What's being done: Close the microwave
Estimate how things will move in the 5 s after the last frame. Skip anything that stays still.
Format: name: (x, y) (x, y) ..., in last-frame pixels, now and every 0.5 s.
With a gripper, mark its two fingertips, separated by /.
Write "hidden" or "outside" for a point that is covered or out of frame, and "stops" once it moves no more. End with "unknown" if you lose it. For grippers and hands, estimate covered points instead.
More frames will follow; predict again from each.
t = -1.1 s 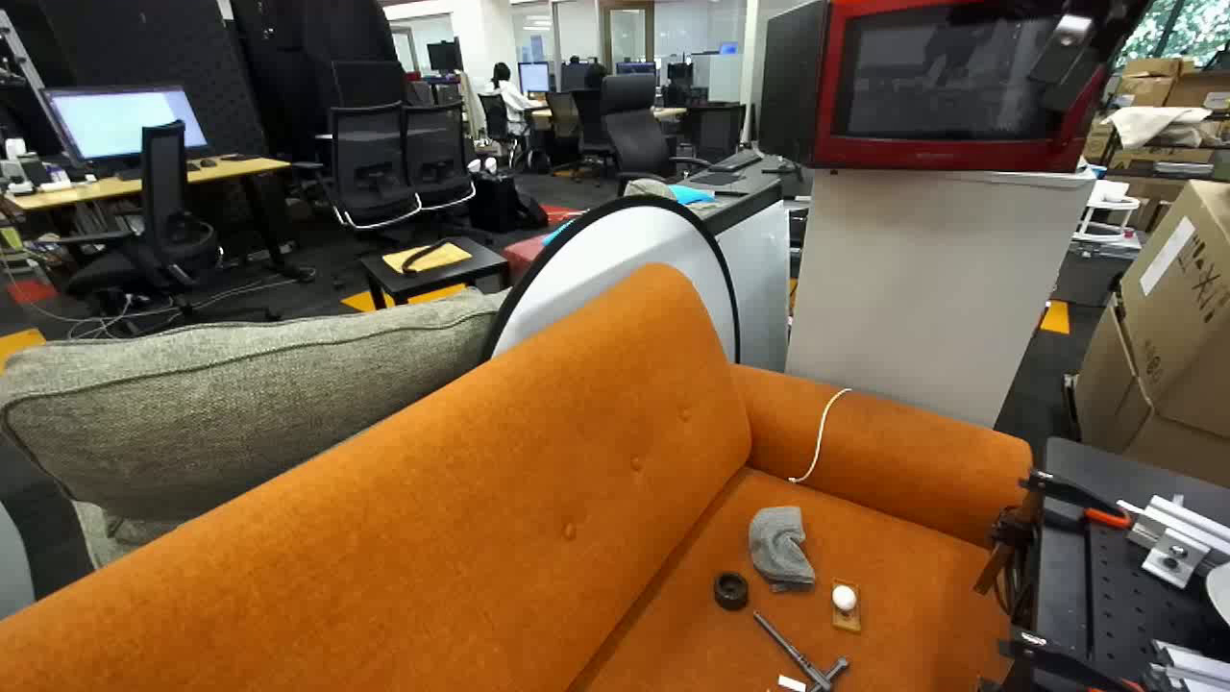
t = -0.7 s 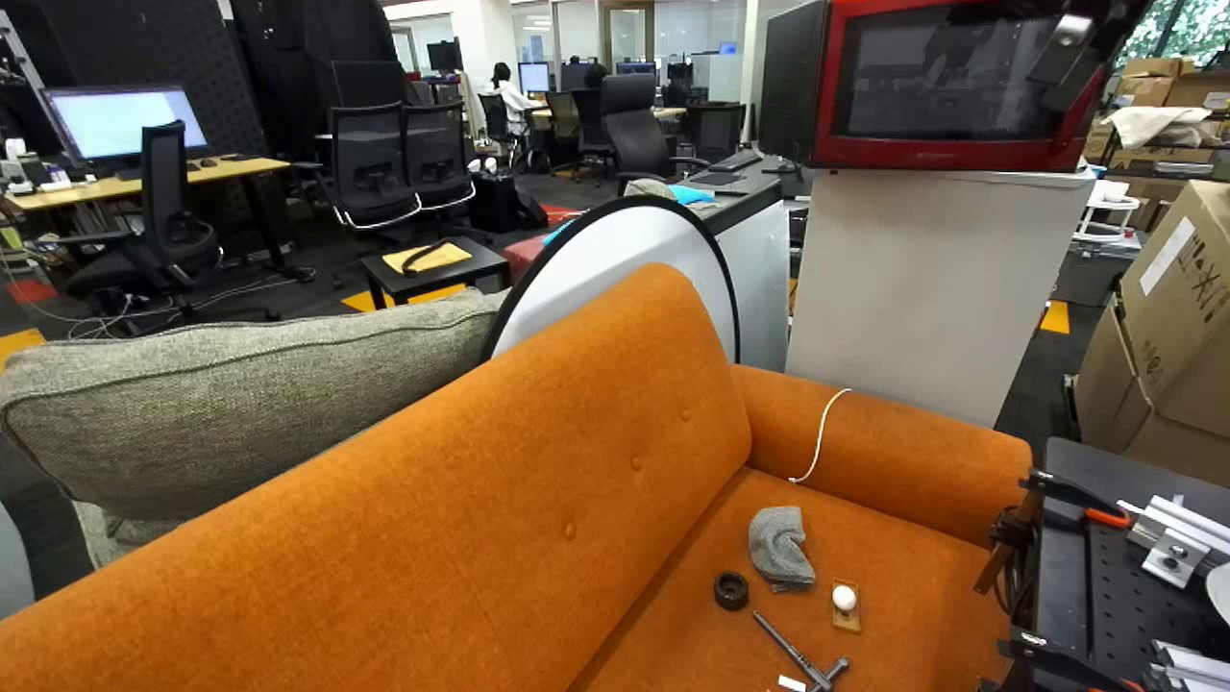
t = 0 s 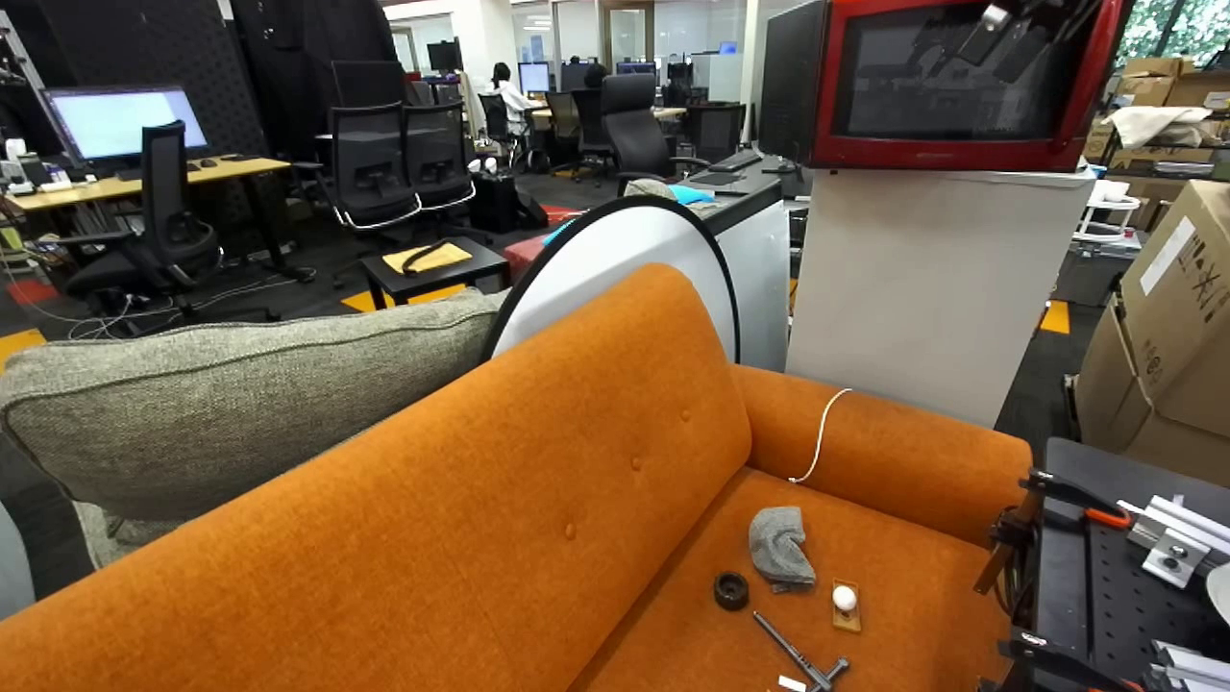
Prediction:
black robot gripper: (967, 60)/(1005, 77) (963, 50)/(1023, 50) (972, 48)/(1032, 49) (1013, 46)/(1080, 52) outside outside outside outside outside outside outside

